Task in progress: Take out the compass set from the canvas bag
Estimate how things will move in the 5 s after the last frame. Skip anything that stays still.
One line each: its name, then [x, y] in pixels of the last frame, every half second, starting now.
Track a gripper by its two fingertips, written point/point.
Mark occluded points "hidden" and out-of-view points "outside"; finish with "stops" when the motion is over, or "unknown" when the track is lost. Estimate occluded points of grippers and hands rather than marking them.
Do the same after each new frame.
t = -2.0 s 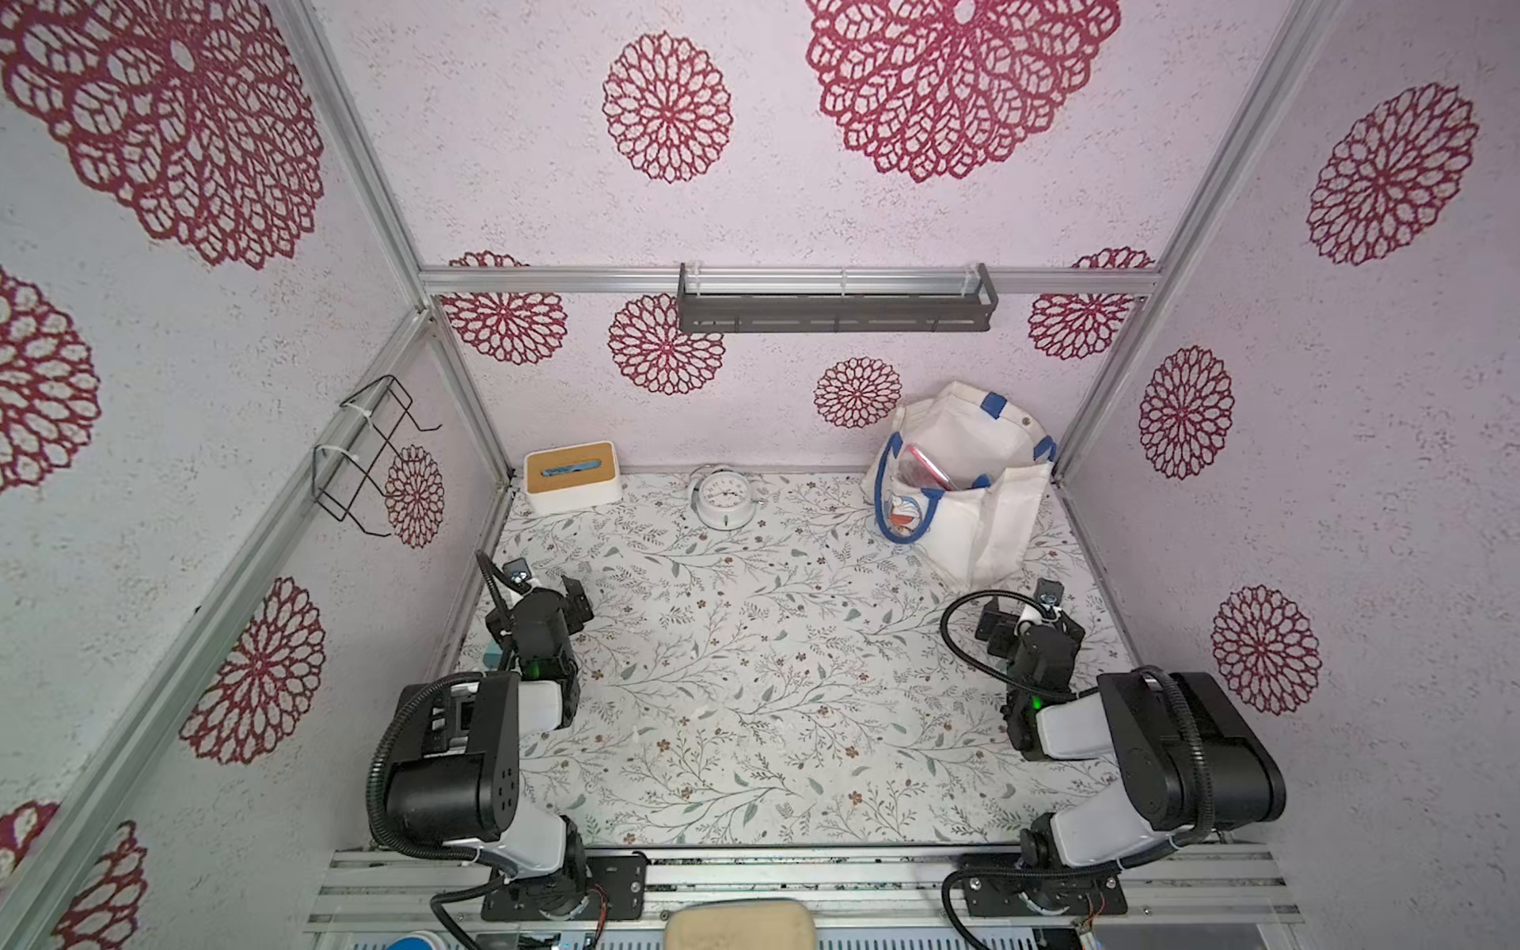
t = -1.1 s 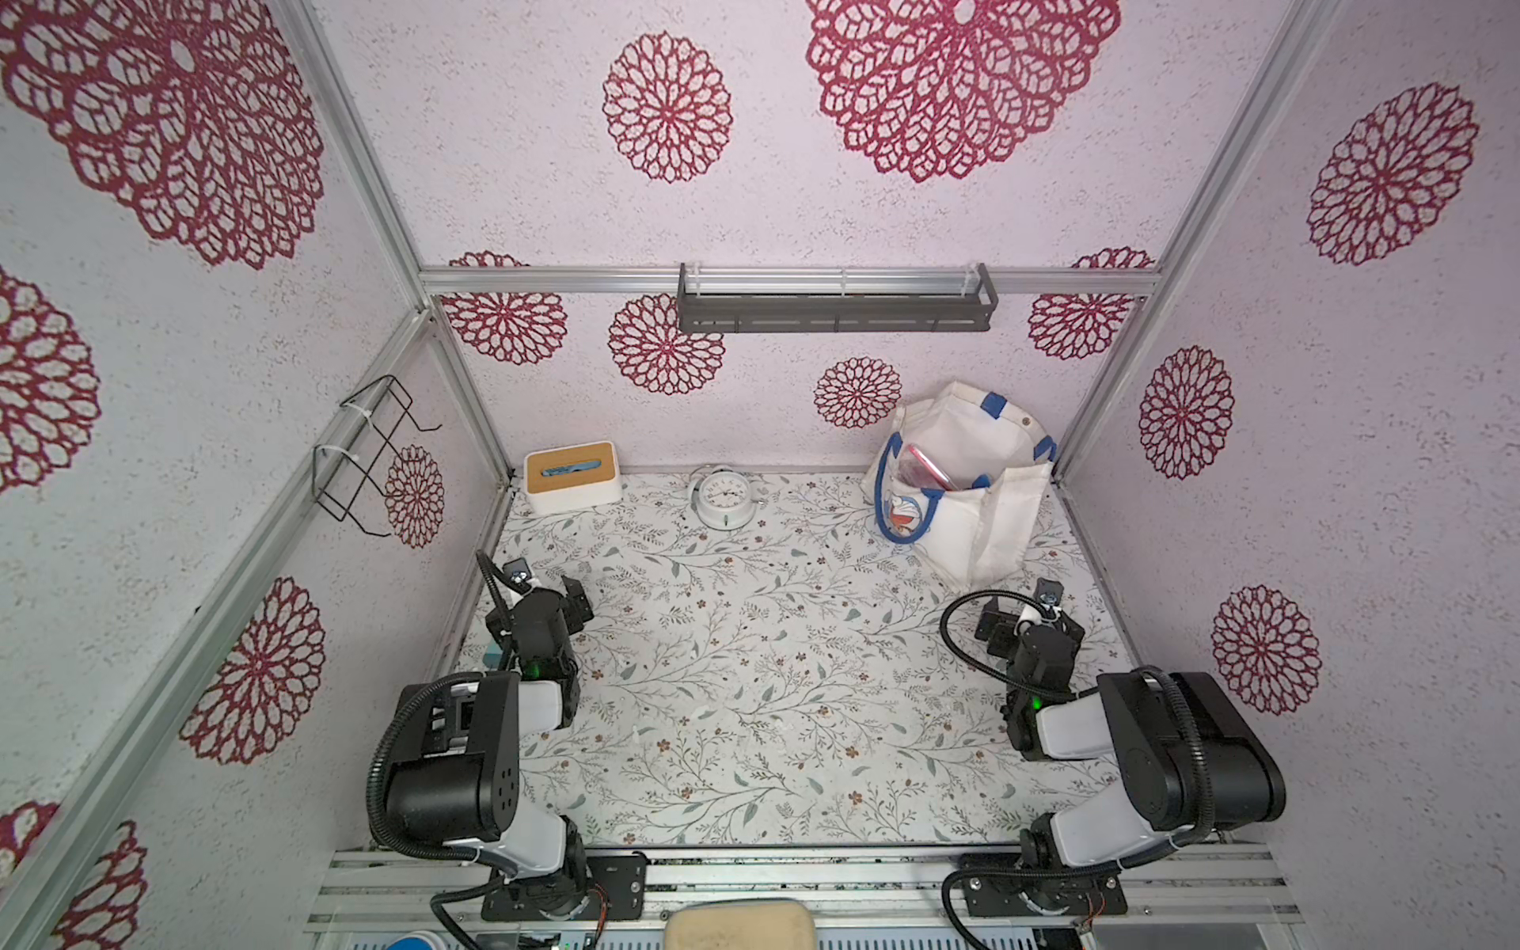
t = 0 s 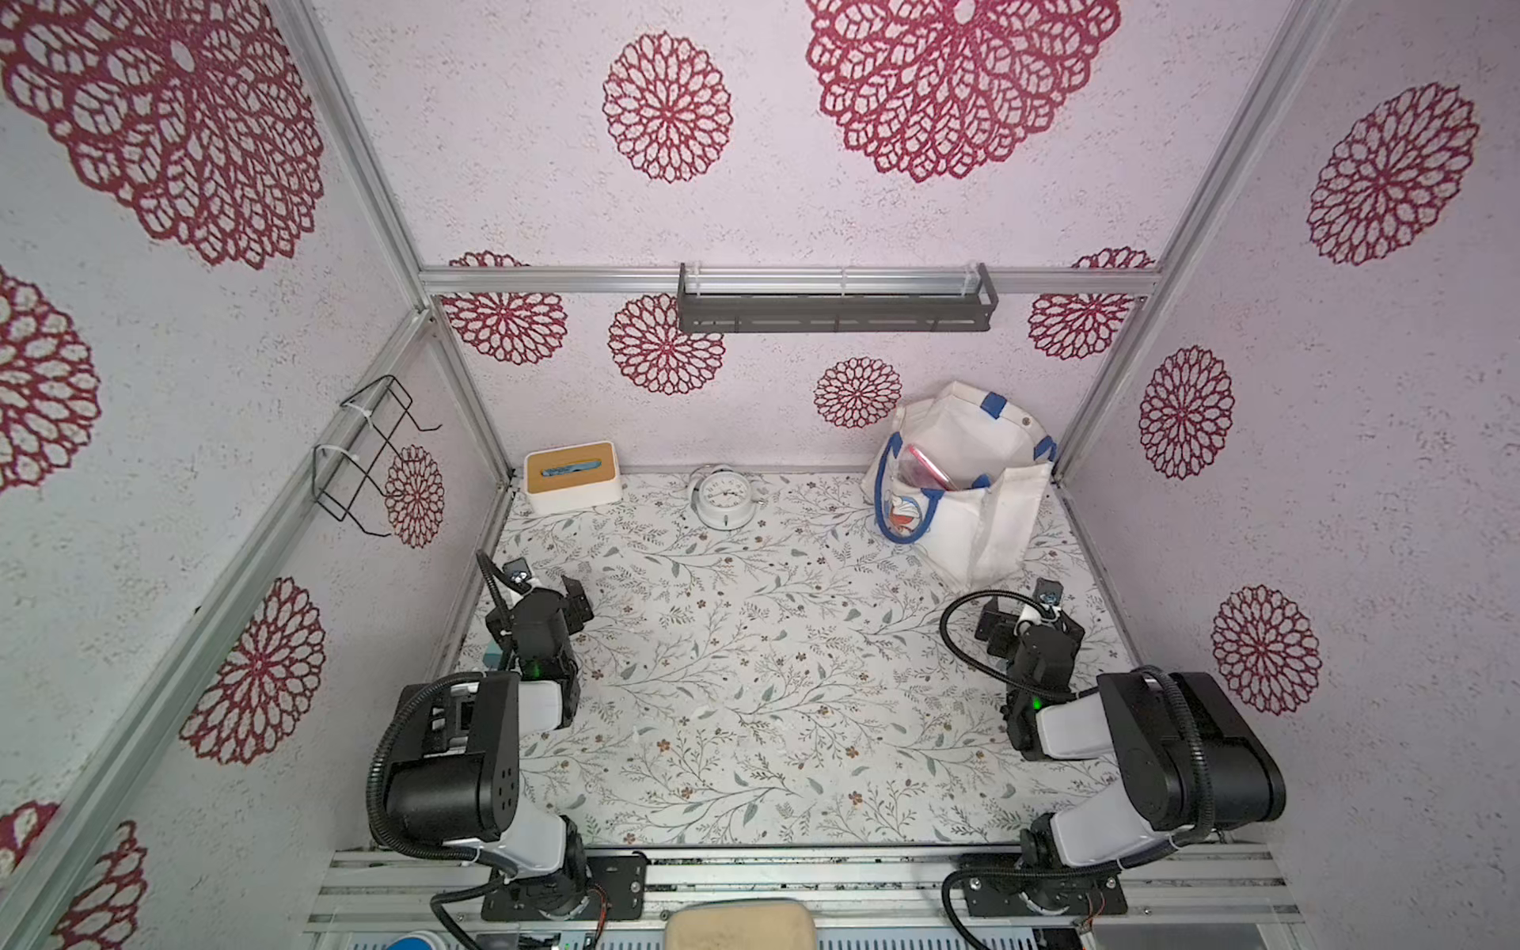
white canvas bag with blue handles: [962, 484] [962, 484] [962, 484] [962, 484] [962, 484] [962, 484] [962, 484] [962, 484] [959, 484] [937, 495] [906, 538]
pink compass case: [929, 473] [929, 473] [929, 473] [929, 473] [929, 473] [929, 473] [929, 473] [929, 473] [929, 473] [923, 483] [902, 518]
robot's left gripper: [505, 605]/[563, 582] [500, 607]/[559, 582] [479, 583]/[539, 551] [406, 578]/[450, 518] [429, 559]/[458, 496] [495, 499]/[531, 447] [591, 486]/[638, 447] [631, 494]/[682, 460] [664, 502]/[716, 470] [693, 497]/[739, 462] [765, 511]/[812, 480]
robot's right gripper: [993, 599]/[1054, 613] [995, 599]/[1056, 613] [1046, 562]/[1111, 592] [1043, 506]/[1111, 534] [1027, 500]/[1084, 535] [996, 493]/[1046, 526] [989, 474]/[1040, 506] [994, 452]/[1031, 484] [995, 480]/[1004, 489] [933, 515]/[934, 516] [884, 582]/[886, 583]

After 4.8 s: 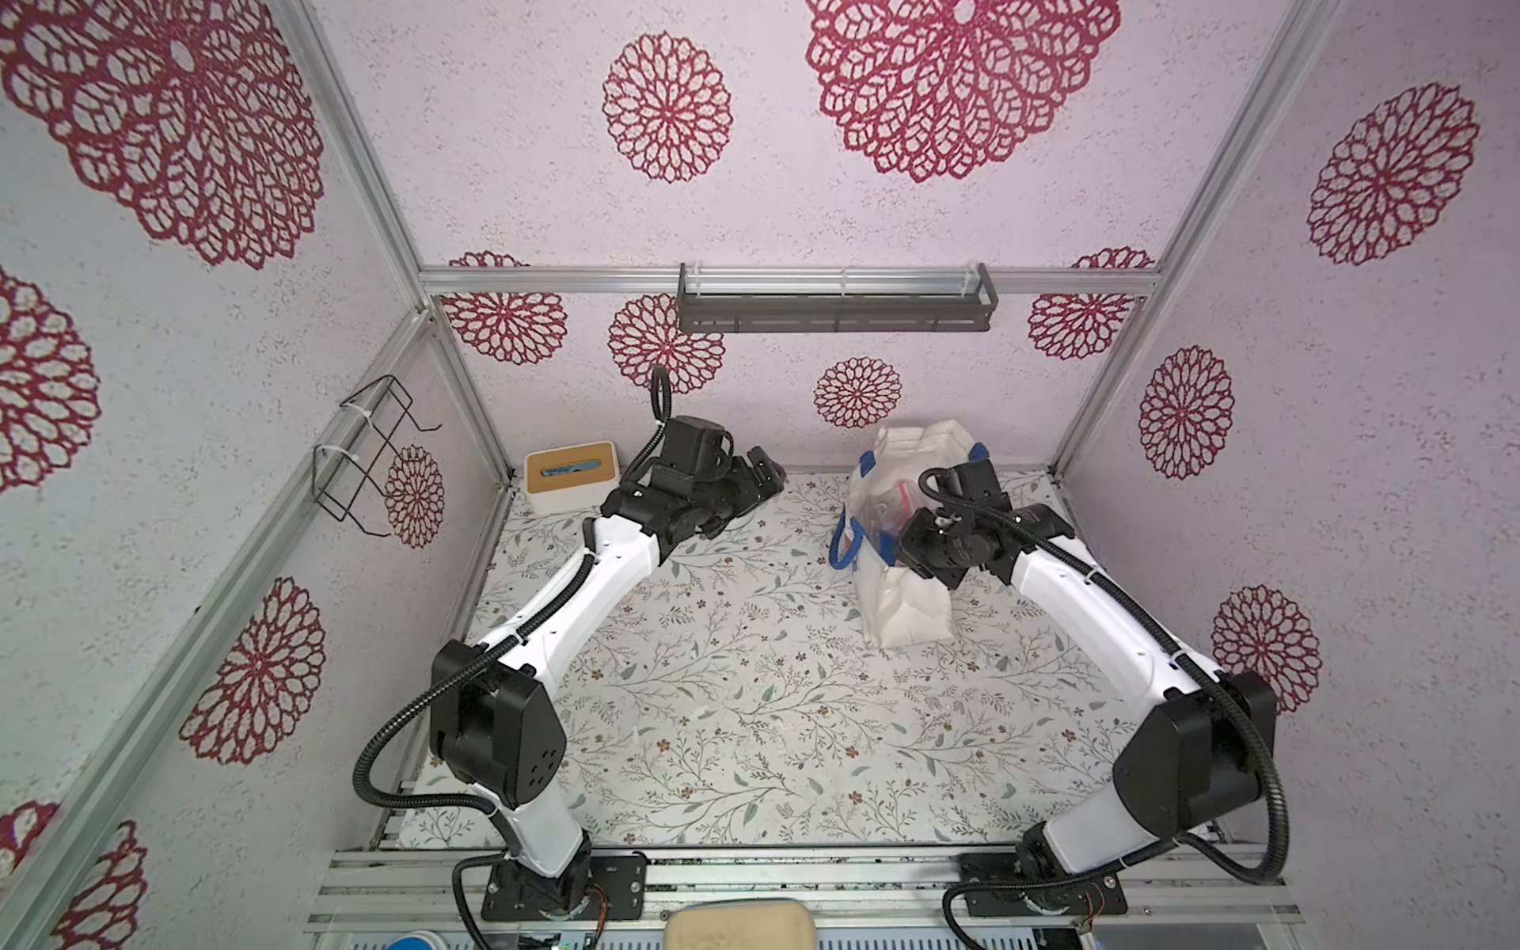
white canvas bag with blue handles: [912, 527] [896, 554] [895, 563] [898, 563] [876, 563] [803, 592] [740, 615] [726, 612] stops
pink compass case: [907, 508] [893, 531] [890, 541] [891, 541] [886, 541] [816, 567] [759, 586] stops
clear compass case: hidden [874, 549] [876, 549] [876, 549] [872, 551] [800, 577] [742, 598] stops
blue compass case: hidden [864, 577] [866, 577] [867, 577] [857, 579] [781, 609] [719, 632] stops
robot's left gripper: [738, 507]/[784, 473] [792, 524]/[838, 497] [785, 533]/[831, 512] [806, 541]/[834, 528] [823, 518]/[825, 517] [762, 526]/[765, 525] [698, 576]/[730, 566] [627, 553]/[683, 530] [539, 540]/[607, 499] [528, 543]/[589, 497] [574, 585]/[617, 544]
robot's right gripper: [895, 556]/[896, 557] [877, 578]/[913, 608] [978, 520]/[1026, 551] [978, 539]/[1006, 556] [920, 539]/[922, 540] [815, 581]/[816, 582] [799, 591]/[800, 592] [788, 563]/[838, 576] [850, 513]/[916, 522] [911, 494]/[969, 514] [886, 513]/[927, 529]

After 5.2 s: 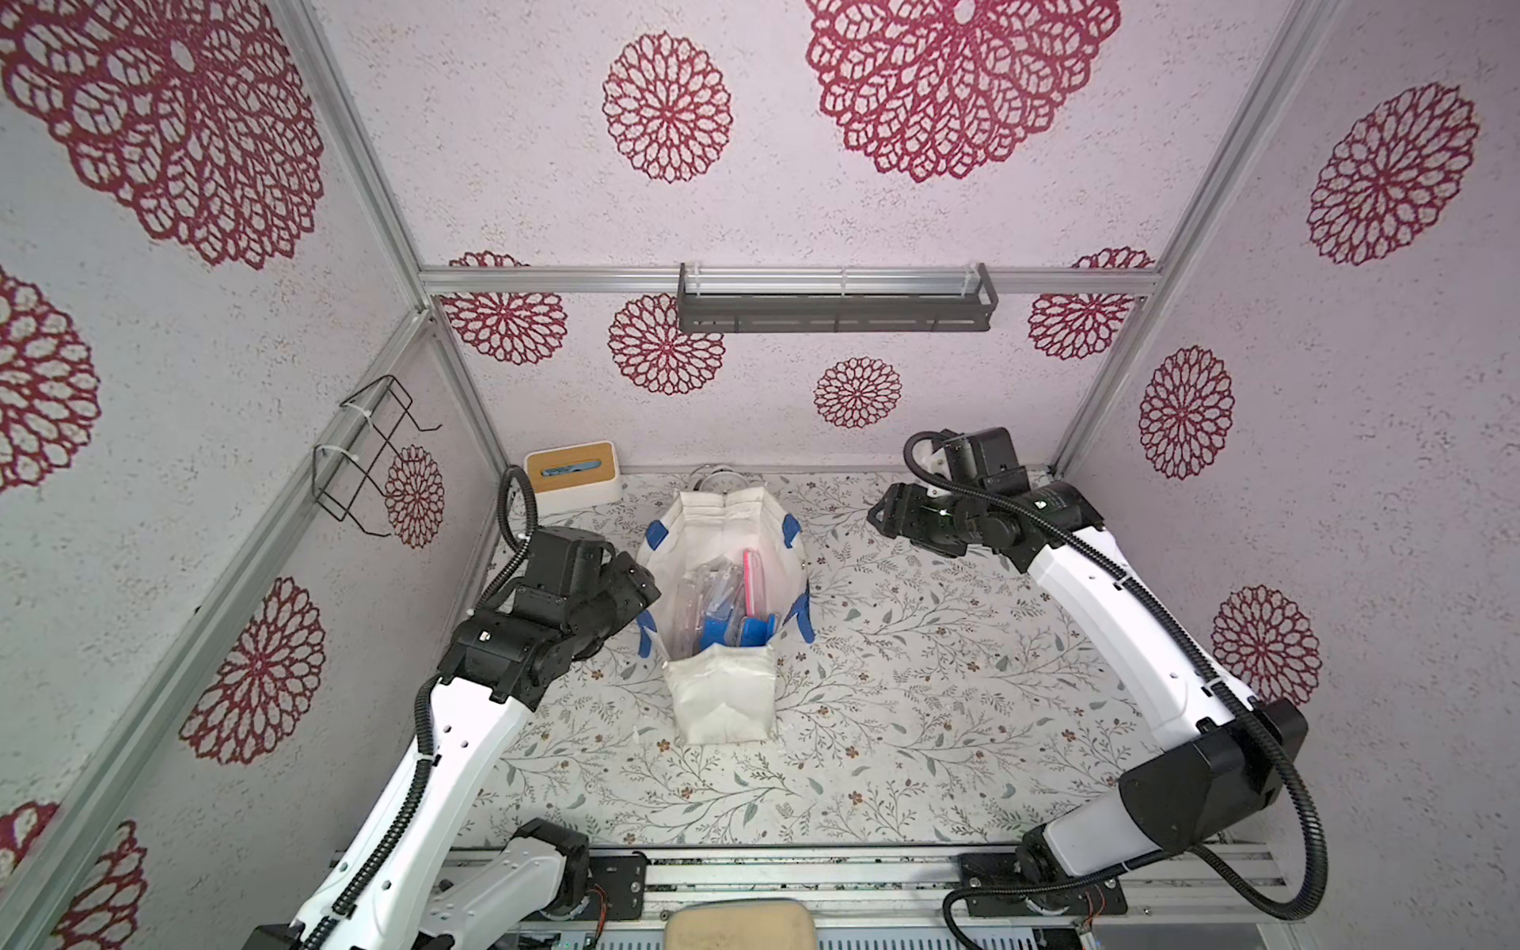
white canvas bag with blue handles: [722, 610] [722, 610] [723, 610] [727, 606] [696, 589] [713, 603] stops
blue compass case: [715, 632] [715, 632] [715, 631] [715, 627] [696, 587] [701, 603] [704, 602] [707, 602] [709, 605] [707, 606] [691, 610]
robot's left gripper: [605, 617]/[650, 576] [616, 627]/[659, 592] [621, 607]/[653, 582] [657, 576]/[660, 574] [695, 518]/[698, 518] [723, 557]/[726, 557] [725, 557]/[728, 556] [727, 556]/[730, 556] [728, 556]/[731, 556] [728, 559]/[731, 559] [708, 553]/[711, 552]
robot's right gripper: [866, 518]/[903, 531] [792, 548]/[821, 557] [780, 560]/[802, 566] [783, 562]/[793, 565] [763, 584]/[767, 586] [814, 588]/[836, 598] [760, 592]/[773, 604] [745, 591]/[756, 610] [742, 590]/[752, 609] [741, 595]/[746, 602] [753, 583]/[759, 588]

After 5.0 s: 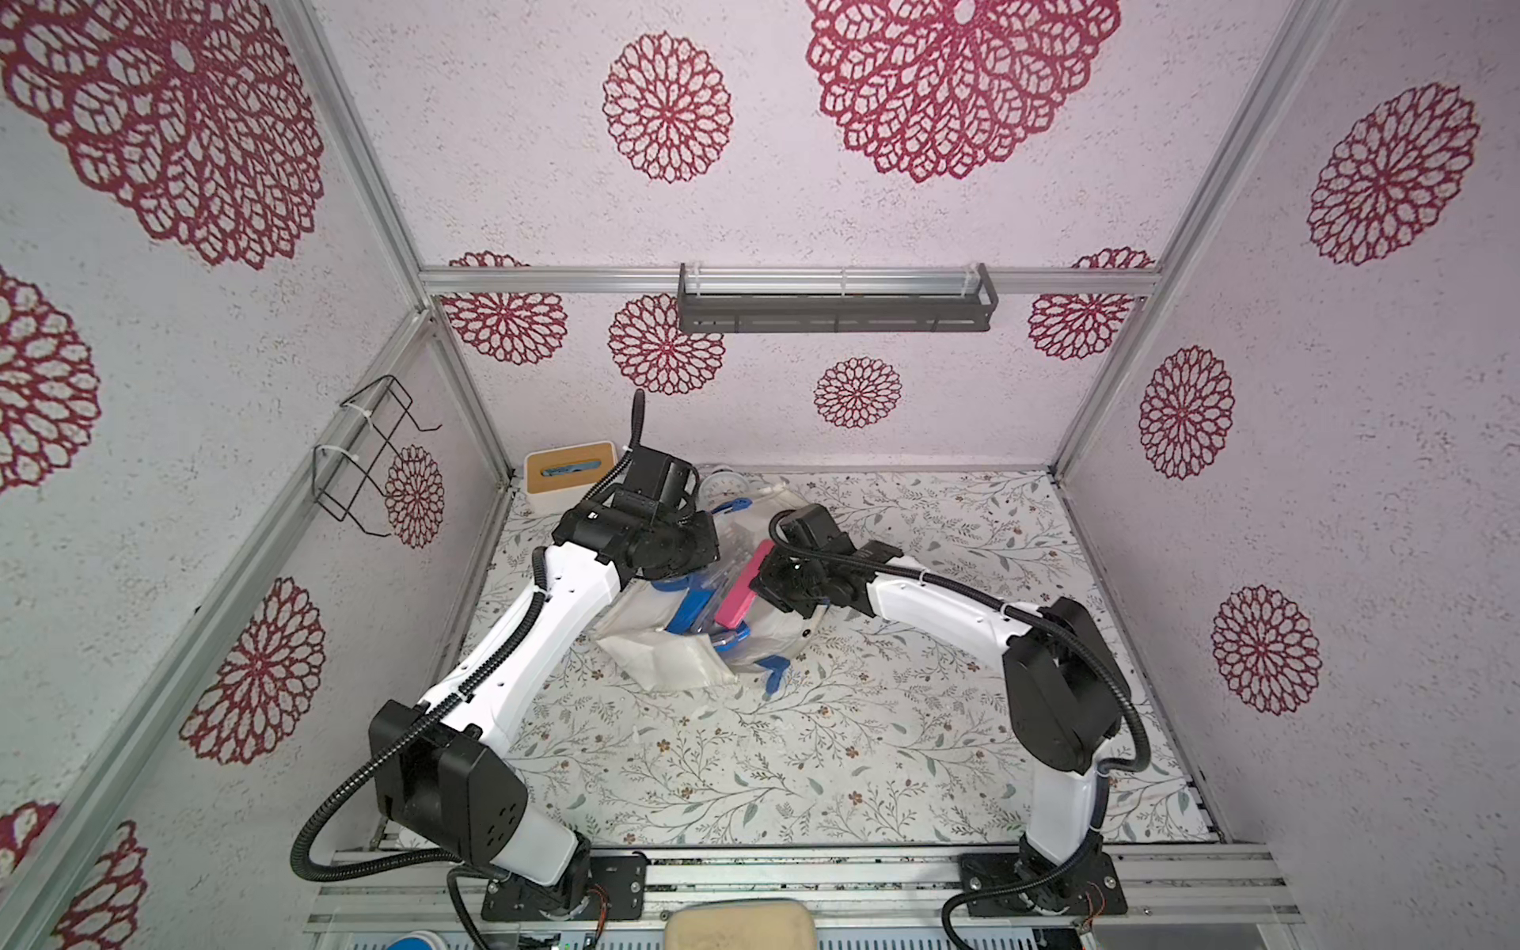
pink compass case: [743, 587] [793, 539] [909, 499] [907, 528] [890, 535] [886, 534] hidden [886, 534] stops
robot's right gripper: [753, 584]/[759, 589] [790, 545]/[795, 549] [928, 489]/[933, 494] [911, 539]/[915, 544] [892, 530]/[899, 536] [908, 517]/[925, 532] [802, 520]/[817, 529] [739, 588]/[756, 596] [747, 593]/[774, 608] [737, 592]/[762, 608] [738, 595]/[759, 608]

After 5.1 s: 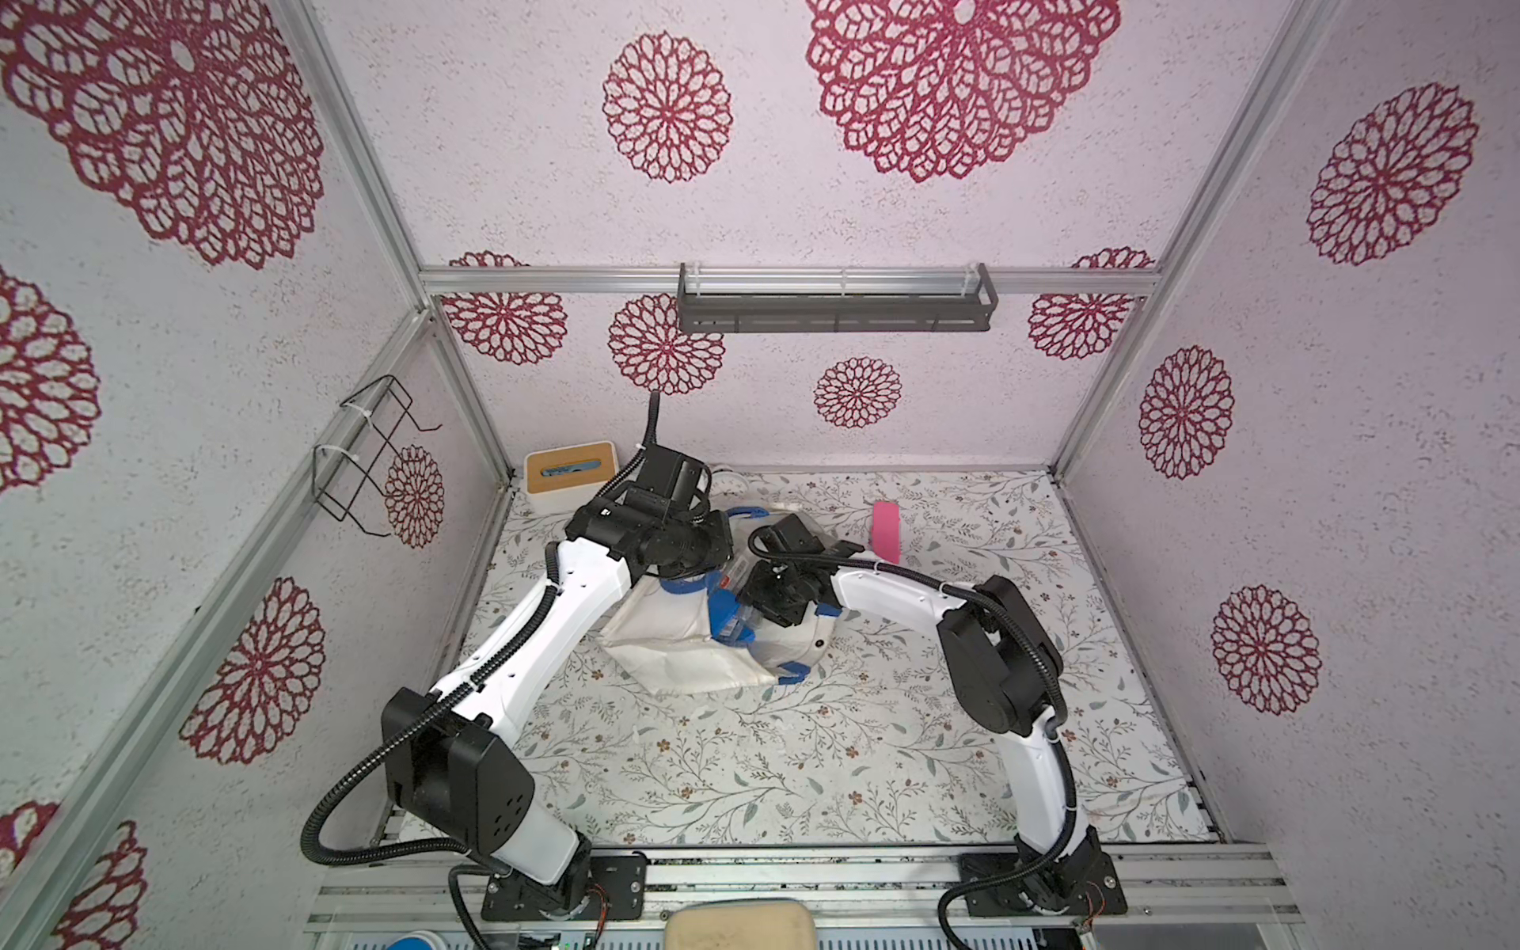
clear compass case: [753, 603] [767, 608] [798, 591] [921, 527] [927, 541] [929, 544] [929, 544] [929, 544] hidden hidden [929, 544]
robot's right gripper: [741, 598]/[762, 611] [758, 601]/[780, 614] [780, 579]/[804, 590] [897, 518]/[923, 527] [915, 565]/[939, 567] [924, 557]/[948, 559] [916, 555]/[948, 558] [902, 534]/[921, 546] [763, 566]/[780, 578] [745, 586]/[757, 607] [732, 576]/[741, 597]

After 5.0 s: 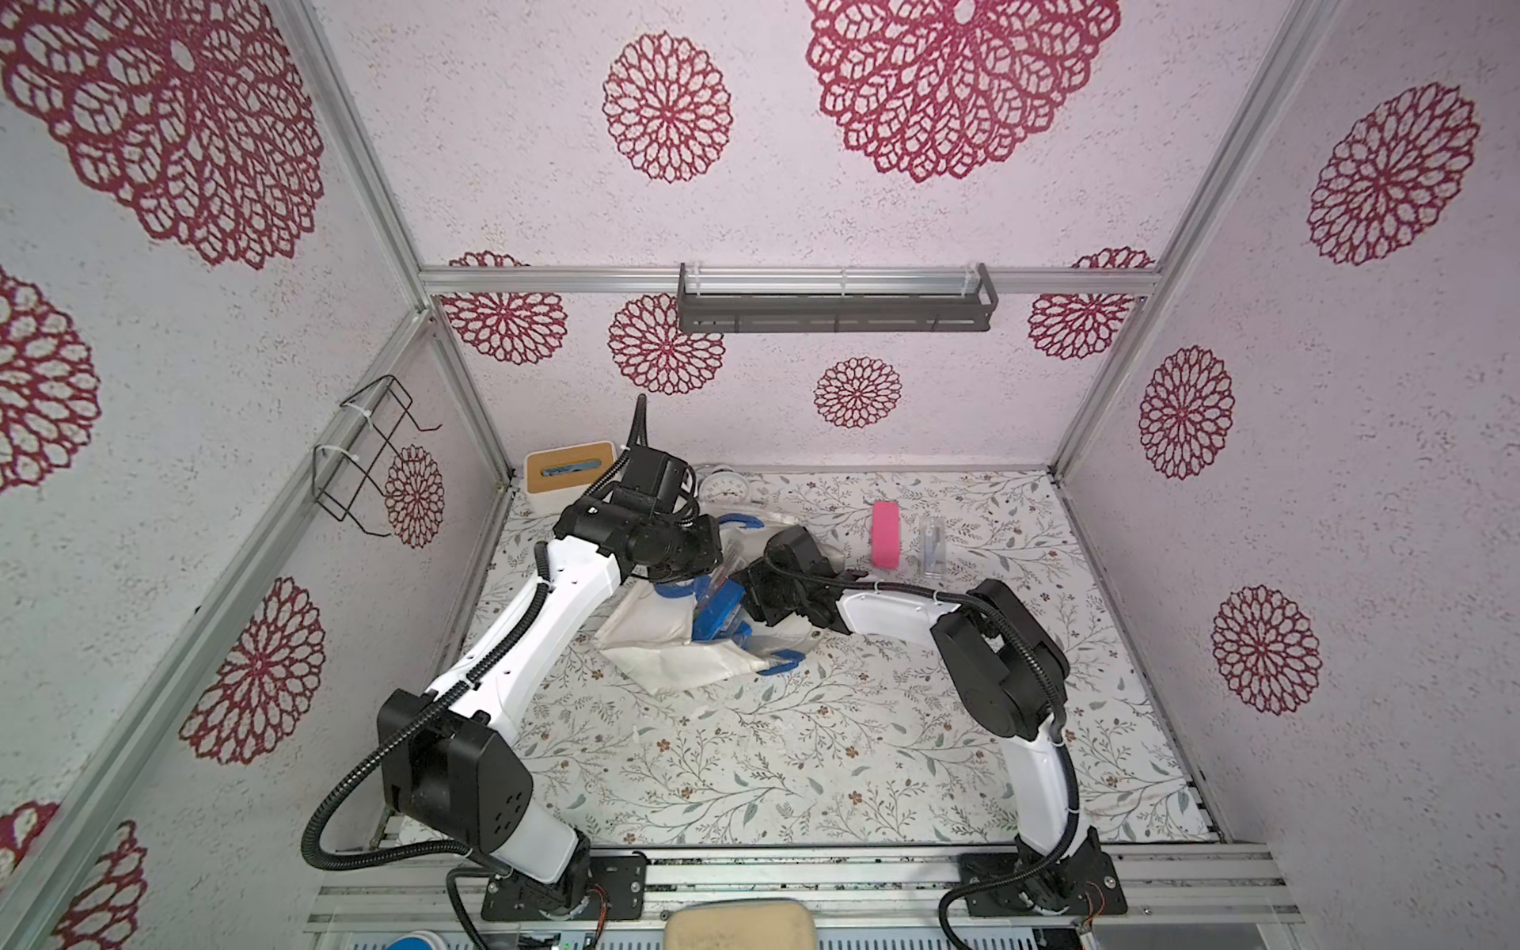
blue compass case: [720, 608] [715, 608] [720, 608] [751, 591] [802, 540] [898, 518] [899, 524] [861, 525] [845, 537] stops
robot's left gripper: [718, 560]/[720, 559] [717, 559]/[720, 558] [700, 552]/[703, 551] [697, 550]/[700, 549] [696, 549]/[699, 548] [689, 546]/[692, 545] stops
robot's right gripper: [733, 576]/[741, 597] [725, 584]/[729, 593] [732, 580]/[737, 588] [750, 561]/[757, 567] [790, 507]/[795, 512] [904, 483]/[909, 488] [894, 504]/[900, 509] [851, 504]/[859, 508] [840, 510]/[856, 520] [849, 484]/[867, 496] [810, 454]/[827, 466]

